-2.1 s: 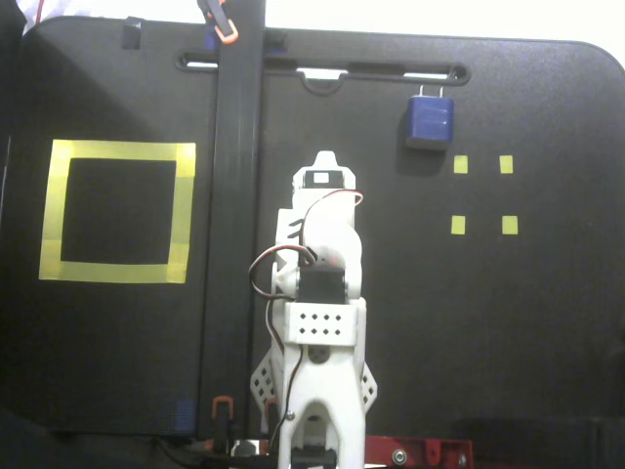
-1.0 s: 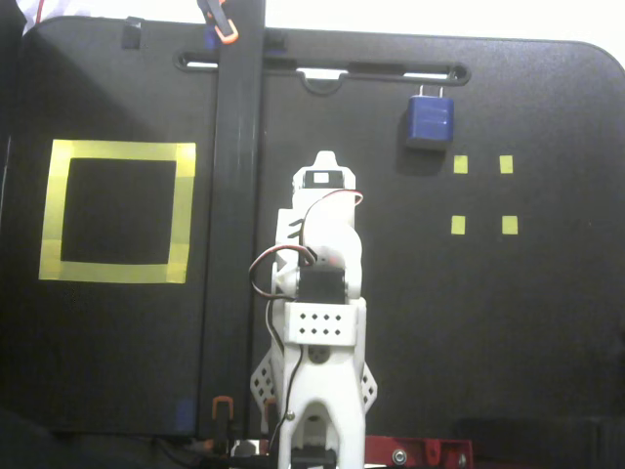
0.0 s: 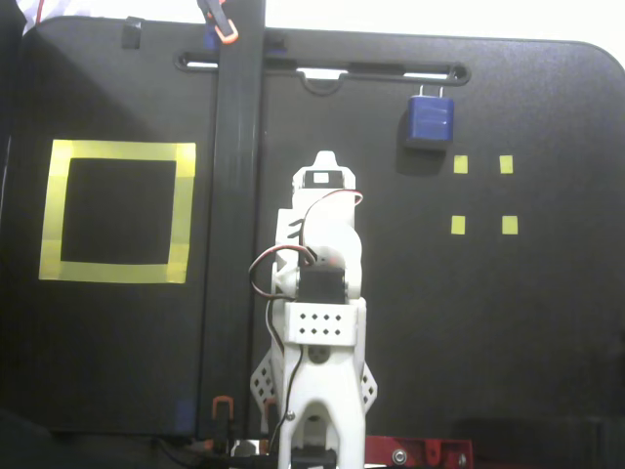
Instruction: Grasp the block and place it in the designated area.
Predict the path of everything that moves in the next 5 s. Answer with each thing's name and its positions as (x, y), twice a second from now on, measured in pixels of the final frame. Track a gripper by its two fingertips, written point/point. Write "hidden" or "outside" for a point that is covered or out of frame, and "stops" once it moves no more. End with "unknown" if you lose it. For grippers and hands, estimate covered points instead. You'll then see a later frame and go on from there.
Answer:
gripper: (326, 155)/(326, 155) (326, 138)/(326, 138) (330, 71)/(330, 71) (332, 58)/(332, 58) (408, 76)/(408, 76) (463, 102)/(463, 102) (476, 78)/(476, 78) (487, 43)/(487, 43) (468, 67)/(468, 67) (450, 92)/(450, 92) (451, 92)/(451, 92)

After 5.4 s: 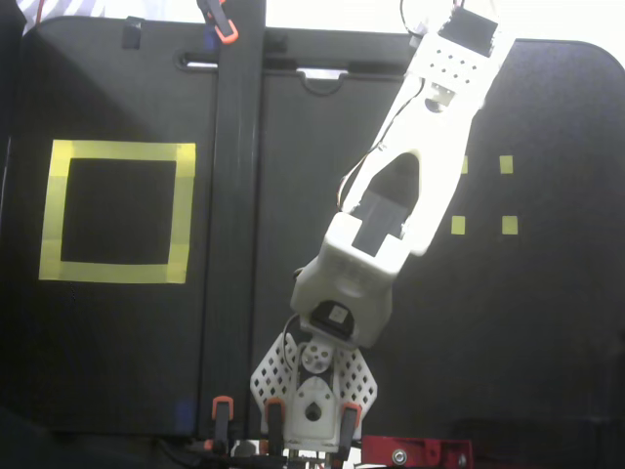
gripper: (451, 100)/(451, 100) (454, 94)/(454, 94) (455, 91)/(450, 90) (463, 93)/(388, 89) (468, 100)/(395, 95) (468, 113)/(398, 107) (463, 124)/(395, 117) (463, 125)/(396, 118) (461, 127)/(395, 121) (456, 133)/(405, 128) (455, 132)/(412, 129)

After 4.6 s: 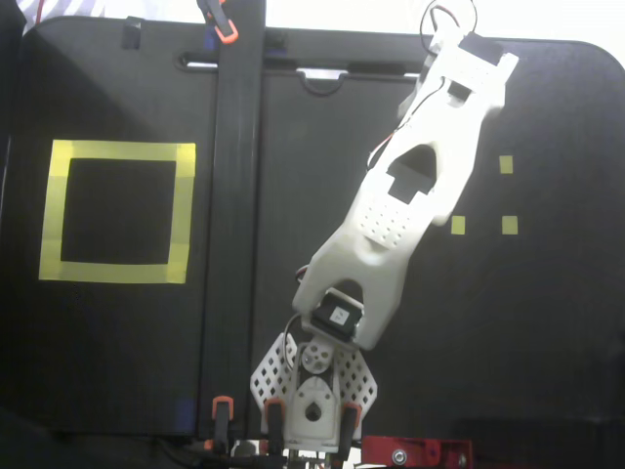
blue charger block: hidden hidden hidden (414, 134) (378, 128) (333, 122) (221, 140) (160, 169) (131, 192) (128, 201) (130, 206)
gripper: (455, 132)/(411, 129) (455, 132)/(412, 128) (456, 128)/(411, 124) (446, 120)/(398, 116) (419, 134)/(369, 130) (363, 121)/(314, 114) (244, 129)/(194, 123) (176, 169)/(126, 165) (163, 181)/(113, 178) (157, 195)/(111, 191) (159, 206)/(115, 203)

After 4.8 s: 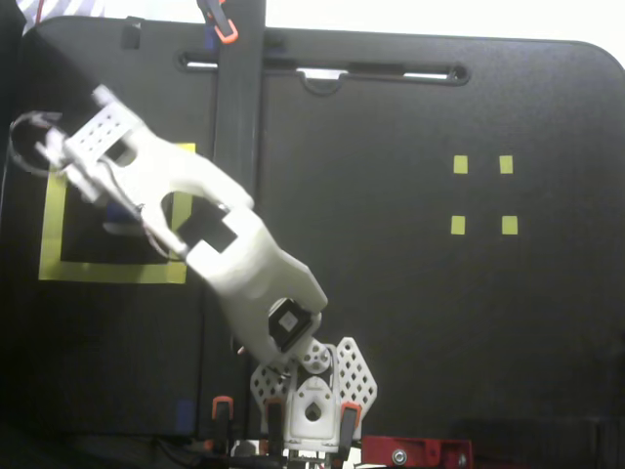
gripper: (158, 203)/(114, 200) (157, 205)/(112, 202) (161, 208)/(91, 204) (157, 197)/(84, 193) (159, 181)/(77, 175) (162, 181)/(119, 177) (161, 180)/(161, 180) (156, 178)/(155, 178) (168, 170)/(168, 170) (257, 117)/(257, 117) (352, 102)/(352, 102)

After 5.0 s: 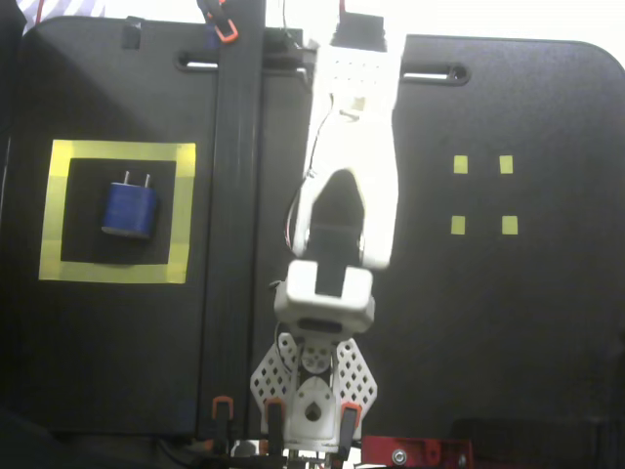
gripper: (352, 102)/(352, 102) (343, 88)/(343, 88) (343, 82)/(343, 82) (337, 107)/(337, 107) (332, 152)/(332, 152) stops

